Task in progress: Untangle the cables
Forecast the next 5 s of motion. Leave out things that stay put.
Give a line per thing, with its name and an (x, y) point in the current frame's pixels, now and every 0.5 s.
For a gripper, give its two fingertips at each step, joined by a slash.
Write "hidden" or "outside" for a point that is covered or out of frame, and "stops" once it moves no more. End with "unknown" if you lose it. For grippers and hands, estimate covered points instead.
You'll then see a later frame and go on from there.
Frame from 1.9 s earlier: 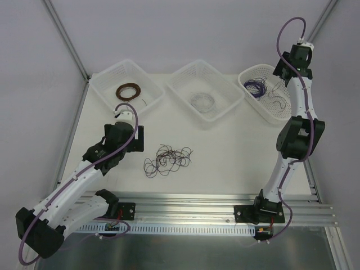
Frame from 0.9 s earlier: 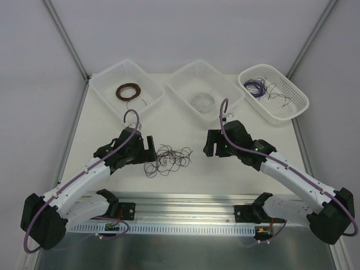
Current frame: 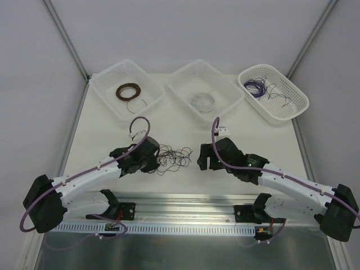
tangled bundle of thin dark cables: (169, 159) (171, 158) (173, 158) (175, 160) (177, 163) (186, 164) (192, 162) (190, 161) (190, 157) (185, 154) (180, 152)
thin purple cable: (170, 159) (172, 157) (175, 156) (176, 158) (178, 161) (186, 160) (193, 156) (194, 154) (204, 146) (231, 135) (252, 137)
thin purple cable: (170, 159) (172, 158) (174, 157) (176, 159) (177, 162) (186, 163) (192, 161) (191, 160) (193, 155) (192, 149) (187, 147)
thin brown cable: (168, 159) (170, 158) (172, 157) (174, 159) (177, 163) (186, 164) (191, 162) (190, 161) (189, 158) (184, 155) (179, 153)
robot's left gripper: (157, 165)/(158, 165) (170, 120)/(171, 120) (178, 126)/(178, 126) (184, 139)/(184, 139) (188, 142)/(188, 143) (168, 141)/(180, 148) (169, 150)/(185, 158) (184, 152)/(196, 156) (186, 155)/(187, 155) (181, 153)/(182, 153) (171, 154)/(173, 153)
robot's right gripper: (198, 161)/(213, 159) (206, 156)/(222, 154) (208, 155)/(223, 150) (186, 155)/(198, 147) (176, 151)/(182, 147) (185, 146)/(185, 146) (193, 140)/(193, 140) (193, 142)/(193, 142) (207, 135)/(207, 135) (248, 121)/(248, 121) (282, 119)/(282, 119)

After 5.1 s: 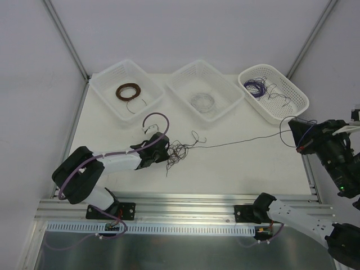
tangled bundle of thin dark cables: (179, 151) (173, 153) (171, 153) (169, 155) (169, 154) (170, 153) (170, 151) (169, 147) (164, 147) stops
thin purple cable: (257, 139) (213, 158) (197, 154) (190, 154) (193, 153) (198, 152) (208, 144) (247, 131) (257, 143) (276, 113) (279, 90)
thin purple cable: (185, 146) (180, 147) (177, 148) (175, 150) (175, 150) (176, 149) (178, 147) (179, 143) (174, 143) stops
thin brown cable: (177, 153) (171, 154) (170, 155) (168, 156) (168, 156) (168, 154) (168, 153) (163, 149) (160, 149) stops
robot's left gripper: (166, 155)/(168, 155) (160, 153)/(162, 153) (158, 155)/(167, 154) (156, 153)/(175, 152) (161, 155)/(178, 153) (164, 158)/(182, 156) (168, 154)/(180, 152) (150, 153)/(162, 150) (147, 145)/(166, 140) (133, 136)/(153, 137) (123, 138)/(144, 139)
robot's right gripper: (291, 120)/(291, 120) (240, 149)/(248, 149) (207, 156)/(219, 152) (189, 157)/(199, 153) (194, 152)/(194, 152) (197, 151)/(197, 151) (205, 144)/(205, 144) (269, 130)/(269, 130) (269, 135)/(269, 135) (286, 96)/(286, 96) (300, 65)/(300, 65)

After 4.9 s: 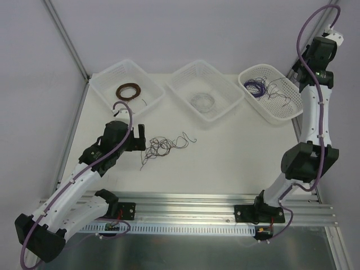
tangled bundle of thin dark cables: (164, 147) (164, 147) (164, 147) (164, 147) (164, 147) (164, 147) (164, 147) (163, 148) (206, 141) (192, 163) (177, 166)
thin purple cable: (280, 88) (276, 102) hidden (276, 102) stops
thin purple cable: (173, 143) (173, 143) (173, 143) (173, 143) (173, 143) (173, 143) (173, 143) (174, 144) (205, 127) (196, 143) (184, 147)
thin brown cable: (159, 149) (159, 149) (159, 149) (159, 149) (159, 149) (159, 149) (159, 149) (160, 150) (206, 142) (192, 164) (177, 166)
robot's left gripper: (124, 138)/(145, 139) (123, 139)/(144, 139) (128, 141)/(148, 143) (132, 145)/(151, 147) (129, 145)/(149, 145) (130, 145)/(149, 145) (130, 146)/(150, 146) (130, 146)/(149, 146) (132, 147)/(151, 147) (154, 141)/(170, 147) (172, 142)/(186, 152)
robot's right gripper: (302, 65)/(302, 65) (272, 81)/(286, 89) (232, 89)/(249, 93) (195, 130)/(204, 130) (183, 140)/(187, 140) (186, 131)/(186, 131) (183, 137)/(187, 136) (188, 136)/(188, 136) (206, 105)/(206, 105) (204, 110)/(204, 110) (191, 126)/(191, 126)

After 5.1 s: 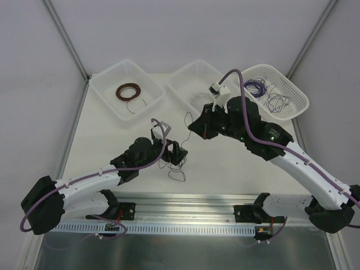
tangled bundle of thin dark cables: (175, 165) (186, 163) (188, 161) (174, 156) stops
thin purple cable: (182, 146) (188, 143) (213, 122) (273, 124) (246, 146) (231, 153) (223, 152) (223, 151) (224, 152) (239, 134) (268, 99)
thin brown cable: (175, 165) (186, 164) (188, 161) (172, 155) stops
robot's left gripper: (173, 141)/(187, 151) (193, 150)/(198, 153) (182, 152)/(185, 153) (161, 147)/(167, 147) (153, 143)/(171, 142) (147, 139)/(166, 140) (136, 133)/(157, 138) (131, 136)/(152, 141) stops
robot's right gripper: (190, 126)/(190, 126) (191, 124)/(191, 124) (240, 97)/(240, 97) (302, 95)/(302, 95) (256, 133)/(256, 133) (241, 153)/(242, 154) (233, 155)/(240, 157) (232, 153)/(237, 154) (234, 151)/(234, 151) (252, 115)/(252, 115) (304, 54)/(304, 54)

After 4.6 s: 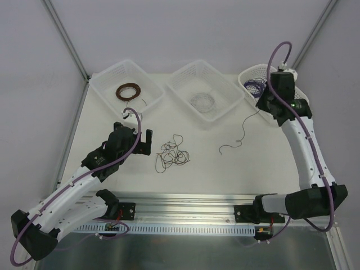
tangled bundle of thin dark cables: (173, 155) (173, 155) (173, 155) (173, 155) (173, 155) (173, 155) (173, 155) (175, 156) (180, 157) (181, 157) (190, 154)
thin purple cable: (243, 129) (275, 92) (283, 81) (275, 91) (273, 93) stops
thin brown cable: (172, 152) (172, 152) (172, 152) (172, 152) (172, 152) (172, 152) (172, 152) (176, 151) (183, 145) (181, 143) (173, 134)
robot's left gripper: (130, 136)/(151, 141) (129, 135)/(150, 140) (130, 137)/(150, 141) (131, 137)/(151, 142) (135, 140)/(155, 145) (146, 145)/(163, 149) (164, 146)/(173, 149) (174, 146)/(175, 146) (180, 137)/(181, 137) (177, 134)/(178, 134) (157, 112)/(158, 112)
robot's right gripper: (262, 103)/(262, 103) (311, 48)/(311, 48) (295, 68)/(295, 68) (278, 84)/(290, 93) (265, 84)/(284, 94) (223, 142)/(241, 144) (217, 155)/(234, 156) (203, 158)/(219, 159) (184, 155)/(197, 156) (182, 158)/(195, 159) (192, 161)/(193, 161)

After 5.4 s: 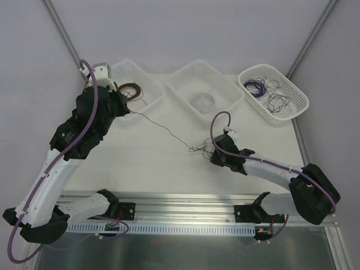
tangled bundle of thin dark cables: (208, 150) (229, 159) (237, 161) (235, 162) (234, 163) (233, 164) (233, 164) (233, 164) (233, 164) (222, 161) (196, 154)
thin brown cable: (159, 124) (161, 128) (77, 107) (94, 84) (113, 60) (122, 53) (124, 83) (123, 97) stops
robot's left gripper: (125, 96)/(126, 96) (105, 95)/(106, 95) (91, 90)/(92, 90) (90, 59)/(91, 58) (110, 25)/(111, 25) (97, 20)/(98, 20) (121, 82)/(127, 82) (117, 86)/(138, 82) (145, 145)/(162, 144) (150, 161)/(167, 160) (161, 157)/(177, 159)
robot's right gripper: (211, 159)/(211, 159) (239, 158)/(239, 158) (248, 158)/(248, 158) (233, 158)/(251, 164) (232, 160)/(249, 163) (231, 161)/(248, 164) (232, 162)/(249, 166) (236, 160)/(253, 165) (234, 159)/(243, 161) (227, 155)/(227, 155) (202, 152)/(202, 152)

